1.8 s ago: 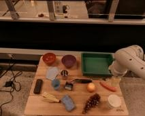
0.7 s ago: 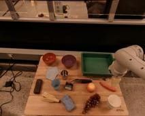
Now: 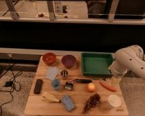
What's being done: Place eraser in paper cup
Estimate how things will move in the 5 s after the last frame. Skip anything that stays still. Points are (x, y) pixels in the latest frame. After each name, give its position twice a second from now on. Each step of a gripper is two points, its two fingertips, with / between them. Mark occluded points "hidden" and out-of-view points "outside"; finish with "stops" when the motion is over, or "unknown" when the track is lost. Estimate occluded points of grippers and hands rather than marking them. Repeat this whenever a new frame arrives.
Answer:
robot's right gripper: (113, 87)/(109, 70) (111, 91)/(106, 74) (107, 96)/(101, 79) (104, 98)/(97, 81) (99, 101)/(92, 85) (99, 101)/(92, 84) (96, 104)/(88, 87) (85, 108)/(76, 91) (76, 109)/(67, 93) (72, 110)/(62, 94) (71, 110)/(61, 94)

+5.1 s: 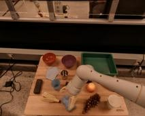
robot's right gripper: (70, 109)/(60, 94) (59, 107)/(50, 92) (48, 105)/(37, 92) (46, 105)/(35, 92) (45, 104)/(34, 91) (38, 101)/(26, 89) (36, 95)/(25, 85) (39, 94)/(28, 85) (42, 94)/(30, 85) (42, 94)/(31, 85) (41, 93)/(30, 84)

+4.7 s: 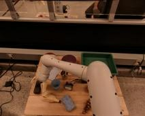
black eraser: (38, 86) (38, 86) (38, 86) (38, 86) (38, 86) (38, 86) (38, 86) (38, 87) (37, 88) (37, 89) (35, 88)
robot's right gripper: (42, 94)/(30, 85) (40, 91)/(29, 82) (41, 90)/(30, 81) (41, 90)/(30, 81) (41, 90)/(30, 81) (41, 90)/(30, 82) (42, 91)/(32, 82) (42, 91)/(33, 82) (39, 89)/(35, 85) (38, 87)/(37, 86) (37, 87)/(37, 87)

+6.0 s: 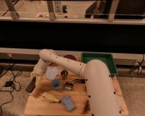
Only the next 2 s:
black eraser: (32, 85) (37, 80) (42, 75) (47, 71) (53, 67)
robot's right gripper: (33, 84)/(32, 83) (37, 77)/(36, 76) (42, 74)/(41, 73) (43, 73)/(42, 72) (53, 66)/(52, 65)

